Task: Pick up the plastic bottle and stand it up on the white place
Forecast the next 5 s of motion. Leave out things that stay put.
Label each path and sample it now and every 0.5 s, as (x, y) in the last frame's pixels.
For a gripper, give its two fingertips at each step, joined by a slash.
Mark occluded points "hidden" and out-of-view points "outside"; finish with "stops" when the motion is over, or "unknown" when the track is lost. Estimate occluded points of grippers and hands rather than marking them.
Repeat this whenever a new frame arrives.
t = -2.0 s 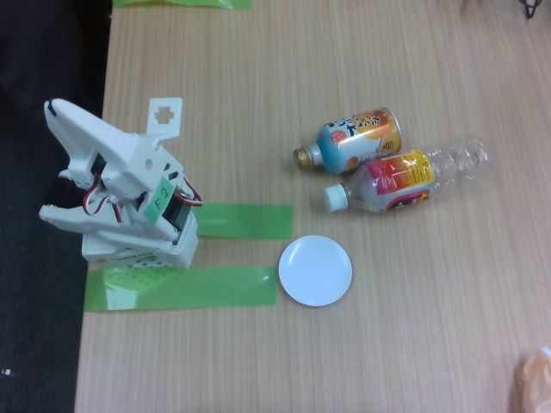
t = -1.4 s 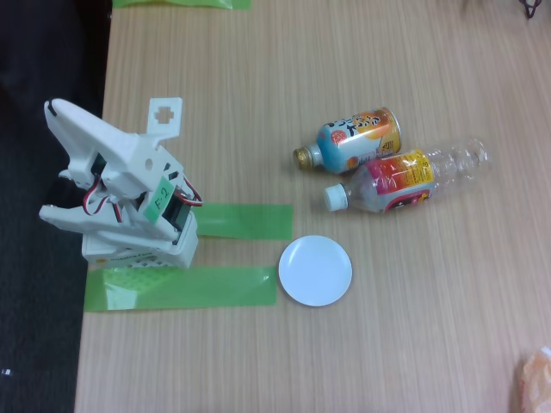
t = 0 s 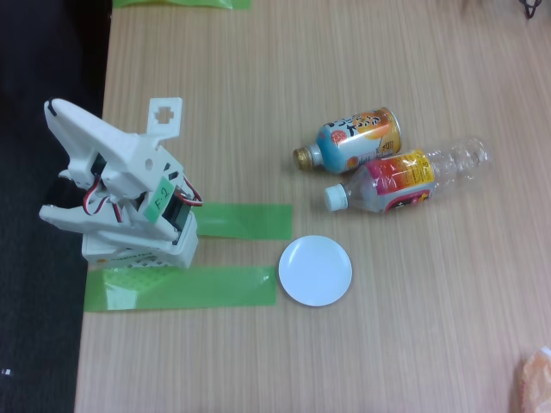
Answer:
gripper: (50, 100)/(50, 100) (50, 100)/(50, 100) (59, 99)/(58, 99) (109, 8)/outside (453, 90)/(443, 35) (421, 144)/(422, 110) (366, 191)/(359, 167) (343, 196)/(334, 174) (343, 203)/(335, 181) (349, 206)/(337, 176) (346, 211)/(334, 181)

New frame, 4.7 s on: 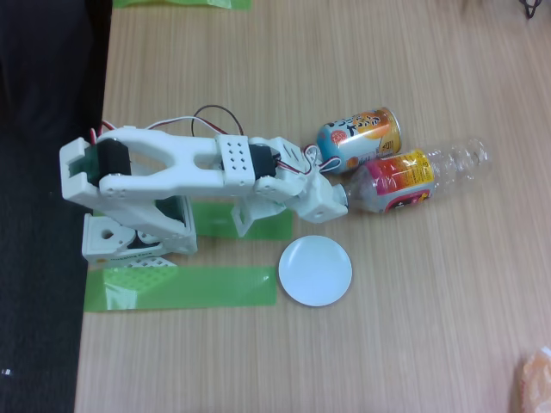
gripper: (347, 209)/(336, 178) (355, 210)/(343, 180) (356, 211)/(348, 189) (356, 211)/(348, 191) (354, 213)/(345, 192) (347, 215)/(339, 195) (350, 211)/(342, 189) (347, 213)/(339, 193) (344, 209)/(335, 189) (353, 205)/(345, 185) (353, 205)/(345, 185)

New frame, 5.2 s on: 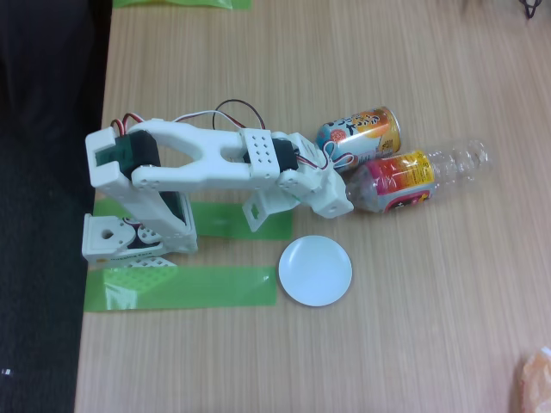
clear plastic bottle with pink and yellow label: (409, 178) (410, 177) (407, 176) (424, 165) (448, 141) (406, 127) (372, 112) (344, 153) (316, 195) (304, 204) (303, 200)
gripper: (353, 205)/(344, 185) (353, 205)/(347, 190) (349, 208)/(343, 194) (365, 194)/(359, 180) (377, 161)/(374, 144) (312, 92)/(315, 73) (263, 66)/(264, 49) (237, 72)/(242, 65) (252, 115)/(258, 114) (263, 134)/(269, 137) (267, 130)/(277, 131)

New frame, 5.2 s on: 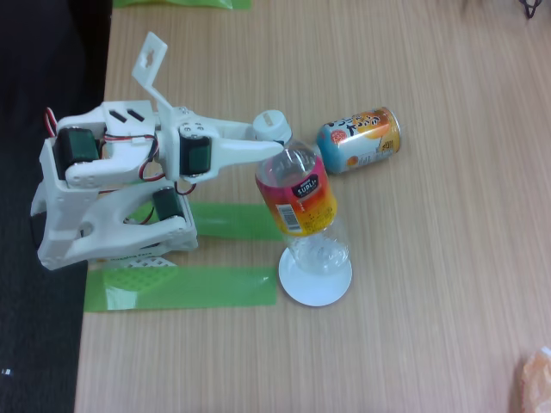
clear plastic bottle with pink and yellow label: (302, 200) (302, 225) (301, 217) (300, 210) (304, 212) (313, 228) stops
gripper: (268, 131)/(277, 132) (271, 152)/(276, 156) (271, 156)/(275, 162) (269, 141)/(275, 148) (282, 164)/(288, 173) (299, 168)/(305, 177) (299, 169)/(305, 178) (300, 171)/(307, 180) (298, 162)/(304, 170) (295, 166)/(302, 175) (295, 166)/(307, 180)

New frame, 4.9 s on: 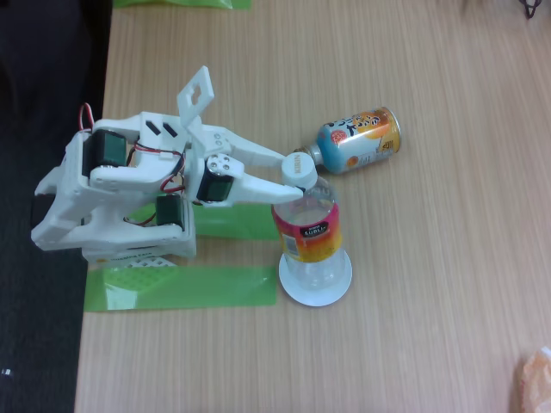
clear plastic bottle with pink and yellow label: (310, 226) (314, 237) (327, 245) (325, 248) (327, 247) (330, 243) stops
gripper: (295, 166)/(303, 175) (295, 168)/(311, 187) (296, 169)/(311, 188) (288, 161)/(300, 180) (243, 144)/(242, 147) (251, 241)/(239, 209) (161, 213)/(133, 142) (54, 50)/(11, 25) (42, 82)/(29, 81) (39, 106)/(39, 106) (39, 106)/(39, 106)

